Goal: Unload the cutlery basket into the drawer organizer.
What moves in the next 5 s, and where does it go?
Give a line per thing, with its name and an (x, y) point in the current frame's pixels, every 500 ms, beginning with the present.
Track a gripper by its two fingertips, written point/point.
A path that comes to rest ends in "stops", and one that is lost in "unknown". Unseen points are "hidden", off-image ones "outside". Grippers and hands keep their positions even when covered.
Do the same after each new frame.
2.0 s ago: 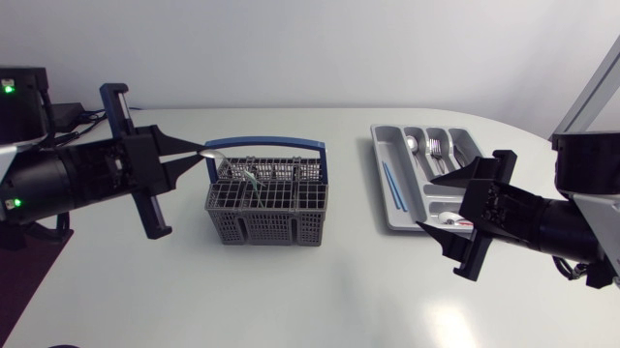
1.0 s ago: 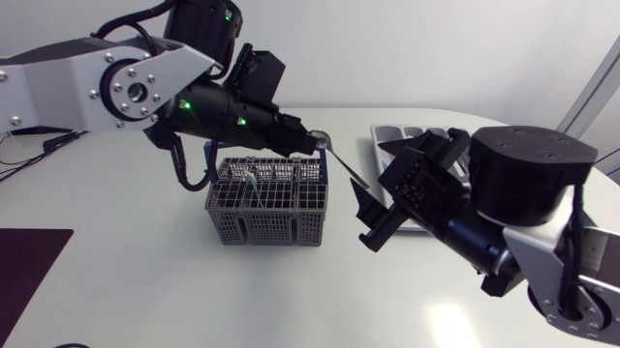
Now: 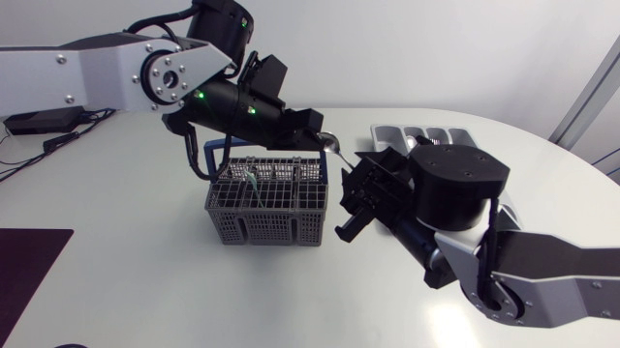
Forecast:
metal teaspoon: (348, 162) (349, 160) (366, 163) (383, 166) (418, 185) (453, 204) (475, 209) (481, 209) (457, 220) stops
robot's left gripper: (322, 155)/(323, 155) (324, 155)/(325, 155) (320, 156)/(327, 155) (285, 128)/(313, 124) (256, 121)/(282, 124) (243, 140)/(266, 152) (231, 158)/(251, 176) (239, 167)/(259, 189) (237, 171)/(258, 195) (215, 170)/(234, 202) (222, 172)/(213, 221)
robot's right gripper: (344, 170)/(357, 155) (348, 159)/(353, 155) (350, 156)/(352, 154) (372, 162)/(373, 161) (418, 175)/(420, 173) (444, 202)/(446, 200) (468, 219)/(469, 217) (469, 209)/(470, 207) (458, 220)/(462, 198) (473, 194)/(491, 154) (437, 197)/(458, 151)

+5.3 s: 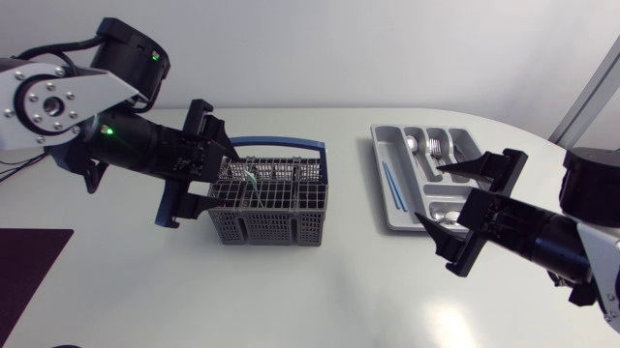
light green plastic spoon: (258, 194) (258, 194) (260, 194) (258, 186) (248, 173) (241, 169) hidden hidden hidden (254, 174) (253, 174)
robot's left gripper: (240, 167)/(226, 210) (255, 168)/(240, 201) (256, 181)/(253, 187) (254, 177)/(253, 178) (233, 166)/(232, 167) (230, 163)/(230, 164) (247, 179)/(247, 180) (243, 170)/(242, 171) (241, 167)/(241, 167) (238, 167)/(237, 168) (235, 167)/(235, 168)
robot's right gripper: (414, 216)/(437, 169) (410, 229)/(432, 184) (409, 232)/(431, 187) (411, 233)/(435, 188) (410, 237)/(437, 189) (404, 240)/(434, 192) (407, 244)/(436, 195) (403, 241)/(433, 193) (374, 227)/(397, 188) (306, 186)/(309, 180) (290, 197)/(292, 194)

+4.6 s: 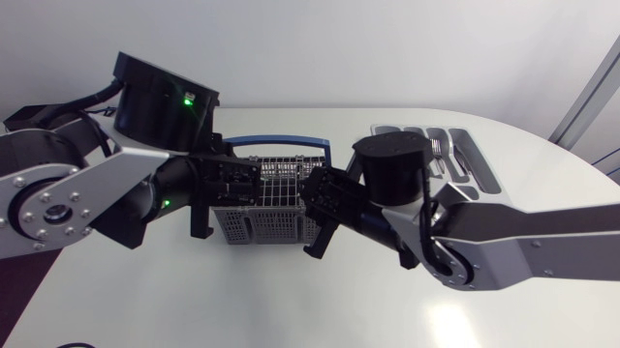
light green plastic spoon: (254, 174) (252, 173) (249, 171) (244, 171) (238, 172) hidden hidden hidden hidden hidden (232, 153)
robot's left gripper: (236, 168)/(236, 169) (235, 166)/(235, 167) (231, 165)/(231, 166) (226, 164)/(226, 165) (227, 173)/(227, 174) (230, 174)/(230, 175) (230, 187)/(230, 188) (229, 183)/(230, 184) (227, 178)/(227, 179) (221, 160)/(221, 161) (216, 149)/(217, 150)
robot's right gripper: (299, 189)/(302, 184) (290, 196)/(291, 193) (288, 195)/(290, 193) (286, 198)/(288, 195) (286, 196)/(288, 194) (286, 196)/(288, 193) (287, 194)/(288, 192) (287, 193)/(289, 190) stops

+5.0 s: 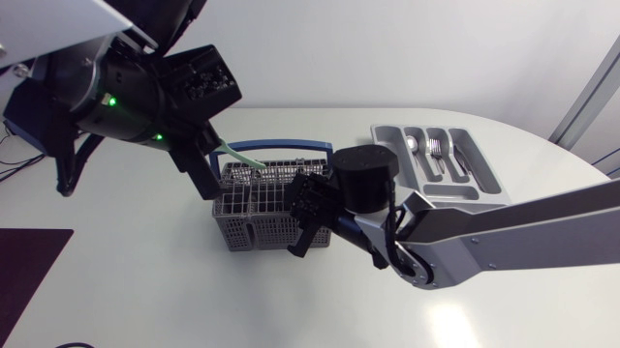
light green plastic spoon: (232, 153) (202, 128) (196, 115) (238, 136) (269, 150) (277, 155) (281, 159) (282, 161) (282, 161) (325, 171) (408, 185)
robot's left gripper: (216, 149)/(217, 150) (176, 119)/(176, 120) (161, 113)/(162, 114) (210, 136)/(211, 137) (241, 143)/(242, 143) (252, 150)/(252, 151) (256, 157)/(256, 157) (256, 158)/(256, 158) (252, 155)/(260, 161) (220, 108)/(253, 127) (196, 107)/(232, 129)
robot's right gripper: (287, 189)/(288, 187) (282, 186)/(283, 184) (285, 179)/(286, 177) (303, 149)/(316, 132) (290, 164)/(311, 133) (278, 183)/(294, 153) (272, 173)/(283, 152) (275, 163)/(278, 157) (276, 162)/(277, 159) (289, 173)/(291, 169) (395, 181)/(397, 177)

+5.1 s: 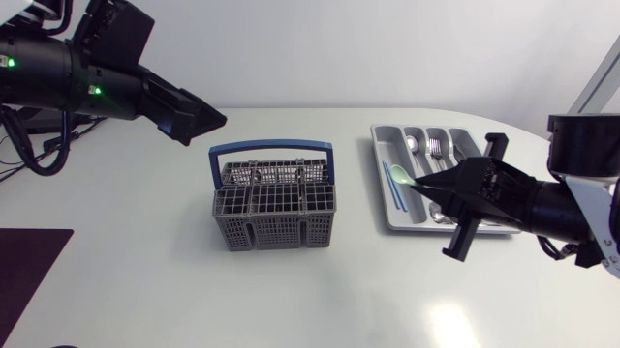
light green plastic spoon: (428, 188) (462, 205) (476, 207) (473, 211) (471, 216) stops
robot's left gripper: (191, 108)/(229, 132) (162, 117)/(203, 143) (139, 123)/(183, 148) (135, 136)/(179, 160) (129, 137)/(173, 160) (131, 160)/(173, 183) (173, 210)/(197, 230) (217, 235)/(222, 240) (221, 226)/(226, 230) (173, 193)/(191, 206) (137, 189)/(171, 209)
robot's right gripper: (410, 188)/(411, 185) (448, 208)/(449, 205) (465, 211)/(465, 208) (465, 218)/(465, 215) (465, 219)/(470, 189) (453, 210)/(471, 171) (439, 219)/(468, 172) (450, 236)/(485, 185) (453, 239)/(488, 187) (452, 219)/(497, 170) (475, 219)/(537, 185)

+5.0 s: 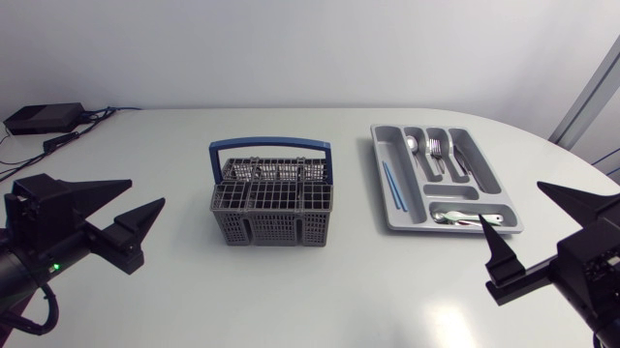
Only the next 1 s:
robot's left gripper: (137, 189)/(171, 209) (120, 194)/(166, 215) (95, 207)/(147, 218)
robot's right gripper: (475, 219)/(537, 185) (484, 221)/(548, 200) (486, 216)/(546, 208)

